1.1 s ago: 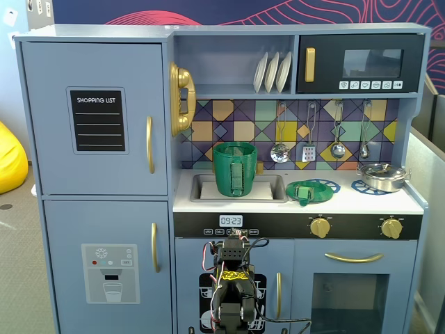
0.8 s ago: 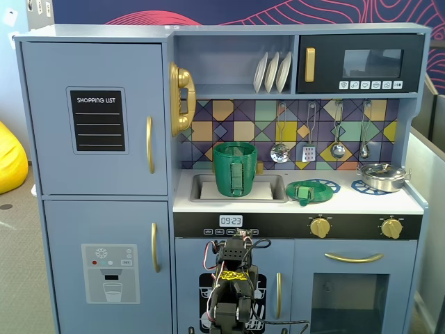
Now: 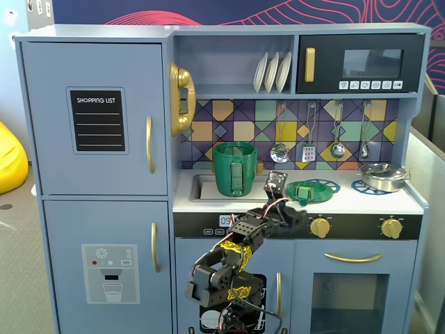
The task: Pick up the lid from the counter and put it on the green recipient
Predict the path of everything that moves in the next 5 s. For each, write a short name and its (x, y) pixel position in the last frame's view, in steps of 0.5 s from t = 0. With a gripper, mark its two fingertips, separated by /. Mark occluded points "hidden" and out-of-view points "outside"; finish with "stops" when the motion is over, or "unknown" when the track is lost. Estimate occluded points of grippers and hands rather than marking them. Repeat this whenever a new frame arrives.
green plastic lid: (309, 192) (309, 192) (309, 192) (288, 168) (266, 144) (249, 144) (233, 144) (235, 146) stops
black robot gripper: (284, 213)/(305, 215) (296, 196)/(315, 199) (300, 192)/(310, 193) (280, 167)/(290, 168) (260, 143)/(269, 143) (246, 143)/(255, 143) (232, 143)/(241, 143) (234, 145)/(243, 145) (234, 147)/(243, 147) (232, 151)/(247, 152) (229, 157)/(253, 159)

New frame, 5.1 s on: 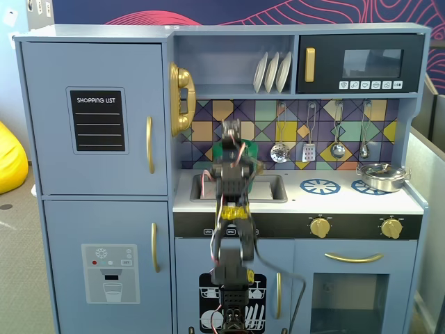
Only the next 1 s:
black robot gripper: (229, 158)/(254, 160) (234, 235)/(245, 235) (235, 250)/(241, 250)

